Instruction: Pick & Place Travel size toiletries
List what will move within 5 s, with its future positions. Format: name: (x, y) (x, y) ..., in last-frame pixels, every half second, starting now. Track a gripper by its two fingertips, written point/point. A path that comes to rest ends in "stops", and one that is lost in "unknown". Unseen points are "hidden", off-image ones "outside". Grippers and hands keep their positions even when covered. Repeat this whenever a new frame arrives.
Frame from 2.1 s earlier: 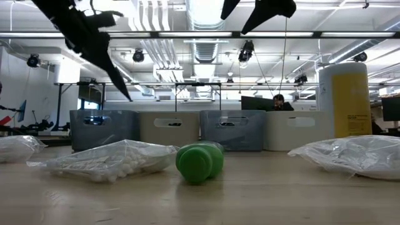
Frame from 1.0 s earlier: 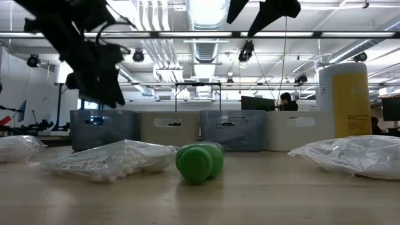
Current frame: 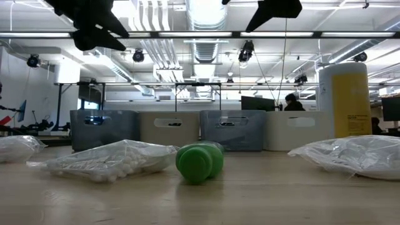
clear bag of cotton swabs: (107, 161) (107, 161) (107, 161) (107, 161) (107, 161) (107, 161) (108, 159) (109, 158) (120, 147) (138, 126) (129, 143)
dark disposable razor: hidden hidden hidden hidden hidden hidden hidden hidden hidden (139, 86) (123, 99)
robot's left gripper: (124, 47)/(128, 36) (117, 36)/(118, 18) (112, 34)/(115, 13) (113, 37)/(119, 13) (92, 59)/(93, 31) (97, 126)/(92, 119) (113, 147)/(107, 145) (116, 160)/(115, 161) (128, 125)/(128, 124) (134, 96)/(134, 95) (127, 97)/(127, 95)
robot's right gripper: (226, 7)/(248, 32) (212, 1)/(233, 25) (206, 5)/(229, 32) (234, 19)/(248, 41) (247, 24)/(253, 41) (245, 30)/(251, 41) (244, 33)/(252, 44) (245, 35)/(252, 44) (246, 36)/(252, 44) (249, 24)/(256, 33) (253, 31)/(259, 42)

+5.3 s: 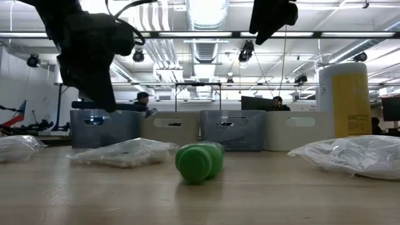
dark disposable razor: (114, 108) (111, 123) (108, 139) (108, 149) (115, 138) (140, 62) hidden hidden hidden hidden (196, 13)
robot's left gripper: (112, 111)/(113, 109) (121, 105)/(122, 104) (99, 140)/(106, 138) (97, 151)/(102, 152) (89, 157)/(90, 157) (136, 77)/(137, 76) outside outside outside outside (174, 0)/outside
robot's right gripper: (253, 34)/(258, 44) (252, 34)/(258, 44) (252, 34)/(258, 45) (253, 36)/(259, 46) (255, 42)/(261, 50) (240, 23)/(246, 37) outside outside outside outside outside

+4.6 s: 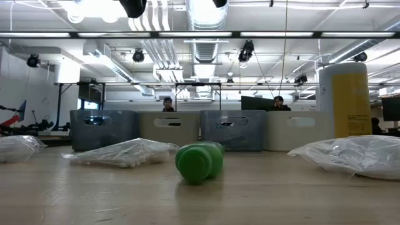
dark disposable razor: hidden (196, 13) (226, 89) hidden hidden hidden hidden hidden hidden hidden hidden
robot's left gripper: outside (169, 13)/outside (132, 46)/(138, 31) (118, 55)/(124, 42) (93, 68)/(94, 57) (55, 94)/(48, 85) (35, 118)/(28, 109) (32, 125)/(23, 118) (33, 139)/(22, 138) (35, 139)/(25, 138) (36, 139)/(25, 138)
robot's right gripper: outside (189, 10)/(190, 12) (221, 92)/(223, 93) (221, 116)/(227, 119) (212, 95)/(227, 106) (217, 58)/(232, 77) (239, 69)/(261, 86) (208, 71)/(242, 95) (176, 100)/(231, 126) (185, 140)/(238, 153) (187, 145)/(236, 158)

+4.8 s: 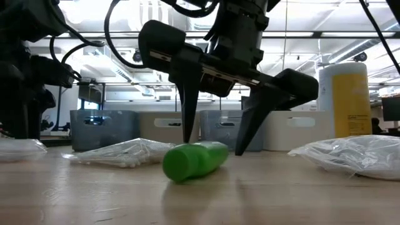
green bottle: (196, 161) (191, 163) (221, 142) (248, 80) (277, 85) (287, 115) hidden hidden hidden hidden hidden
clear bag of white cotton pads: (16, 150) (16, 149) (18, 149) (22, 149) (23, 149) (23, 149) (23, 149) (23, 149) (23, 149) (26, 149) (29, 149)
robot's left gripper: (36, 139)/(25, 138) (35, 139)/(25, 138) (36, 139)/(26, 138) (46, 134)/(38, 133) (54, 127)/(53, 123) (50, 124)/(53, 117) (27, 127)/(17, 117) (62, 107)/(31, 100) (55, 132)/(18, 128) (65, 146)/(31, 146) (66, 151)/(37, 151)
robot's right gripper: (189, 141)/(235, 153) (163, 158)/(227, 176) (206, 164)/(235, 169) (235, 90)/(248, 93) (275, 90)/(282, 90) (271, 113)/(286, 113) (261, 102)/(281, 104) (250, 89)/(270, 94) stops

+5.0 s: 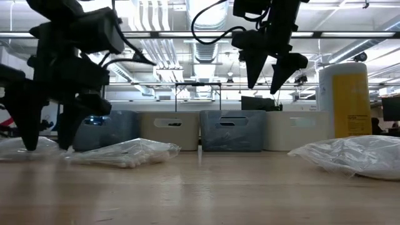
clear bag of white cotton pads: (29, 149) (23, 143) (84, 88) (151, 65) (168, 89) (182, 103) (173, 118) (169, 125) stops
robot's left gripper: (66, 151)/(37, 151) (44, 147)/(36, 146) (98, 81)/(98, 81) (156, 47)/(156, 47) (166, 72)/(166, 72) (182, 91)/(182, 91) (171, 111)/(175, 108) (167, 88)/(173, 81) (143, 75)/(141, 62) (116, 72)/(108, 54) (94, 75)/(81, 57)
robot's right gripper: (251, 88)/(272, 94) (250, 89)/(271, 94) (248, 88)/(267, 93) (236, 78)/(253, 85) (238, 54)/(257, 64) (240, 63)/(261, 72) (247, 67)/(267, 73) (248, 67)/(266, 74) (247, 66)/(264, 75) (225, 45)/(246, 68) (164, 77)/(191, 103)

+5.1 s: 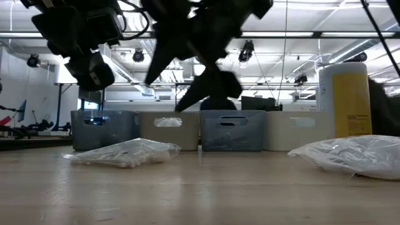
clear bag of cotton swabs: (122, 153) (122, 153) (122, 153) (122, 153) (121, 153) (122, 149) (135, 123) (149, 97) (157, 108) (165, 119) (169, 125)
robot's left gripper: (89, 74)/(76, 55) (47, 94)/(35, 74) (59, 106)/(56, 85) (63, 126)/(63, 112) (30, 129)/(19, 116) (4, 141)/outside outside (28, 97)/(16, 81) (88, 36)/(85, 20) stops
robot's right gripper: (152, 83)/(179, 108) (131, 108)/(159, 127) (130, 121)/(158, 137) (119, 97)/(149, 122) (118, 138)/(146, 153) (113, 148)/(136, 162) (128, 159)/(132, 161) (147, 93)/(147, 93) (175, 96)/(175, 96) (172, 113)/(179, 114) (179, 99)/(194, 97)

